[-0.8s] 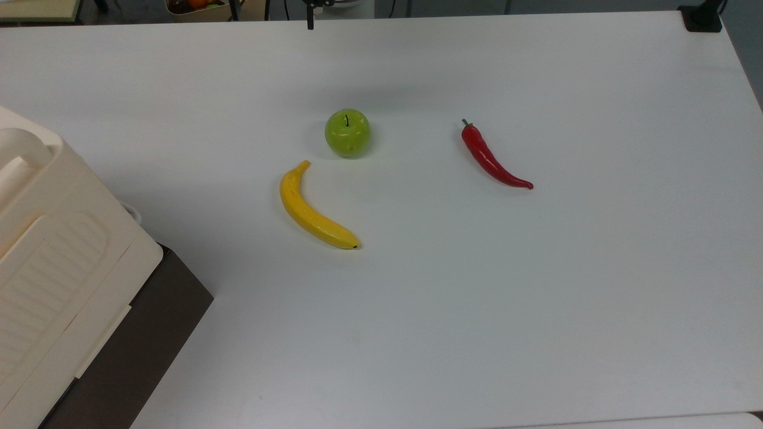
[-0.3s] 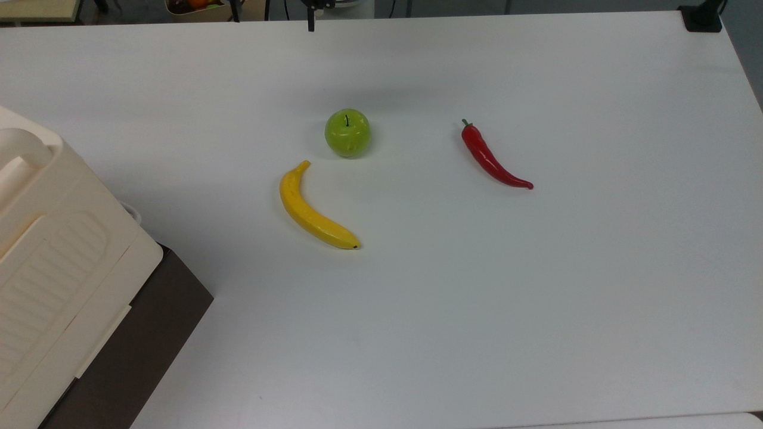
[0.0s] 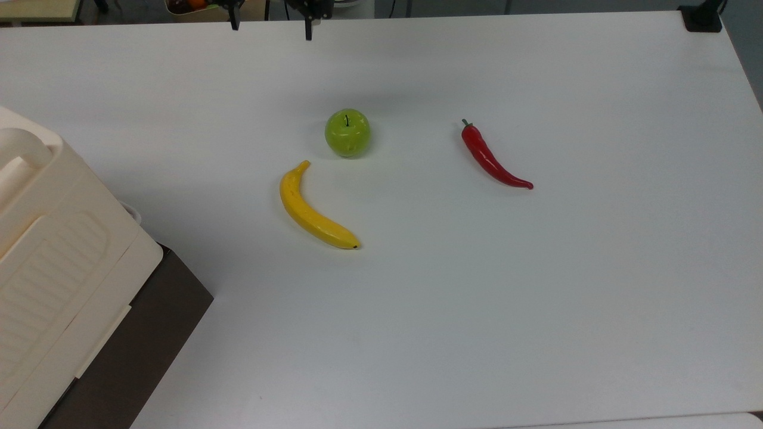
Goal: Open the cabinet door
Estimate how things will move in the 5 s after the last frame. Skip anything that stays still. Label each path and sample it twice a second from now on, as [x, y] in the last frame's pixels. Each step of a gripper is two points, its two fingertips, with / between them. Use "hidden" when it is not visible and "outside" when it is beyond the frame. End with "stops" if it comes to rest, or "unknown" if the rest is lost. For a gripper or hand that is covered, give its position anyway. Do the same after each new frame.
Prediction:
cream cabinet door: hidden hidden hidden hidden hidden hidden hidden [38, 148] [41, 142] [46, 134] [47, 129]
gripper: [241, 29]/[307, 38] [191, 65]/[254, 86] [117, 103]/[180, 130] [86, 144]/[153, 173] [74, 162]/[138, 192] [80, 177]/[110, 192] [92, 184]/[102, 189] [94, 180]/[104, 185] [104, 158]/[119, 166] [72, 98]/[136, 132] [36, 68]/[107, 103]

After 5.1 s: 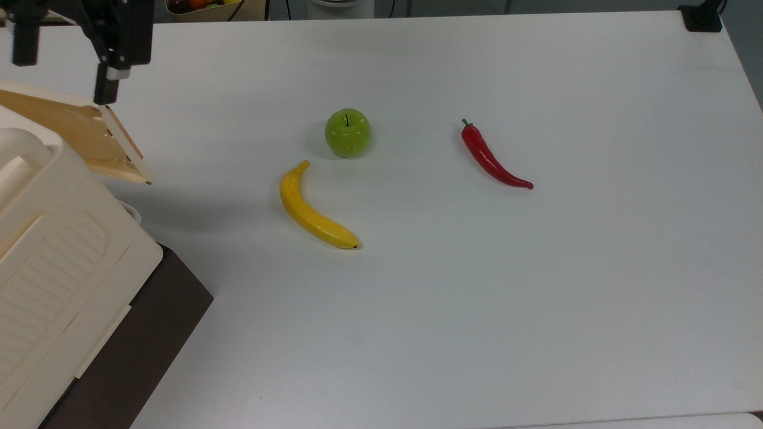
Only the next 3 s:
cream cabinet door: [48, 129] [49, 126] [50, 123] [55, 83] [40, 49] [4, 28] [0, 24]
gripper: [26, 66]/[99, 101] [13, 86]/[91, 119] [30, 106]/[108, 141] [35, 69]/[117, 100] [36, 50]/[113, 77] [35, 41]/[108, 63] [135, 62]/[205, 76]

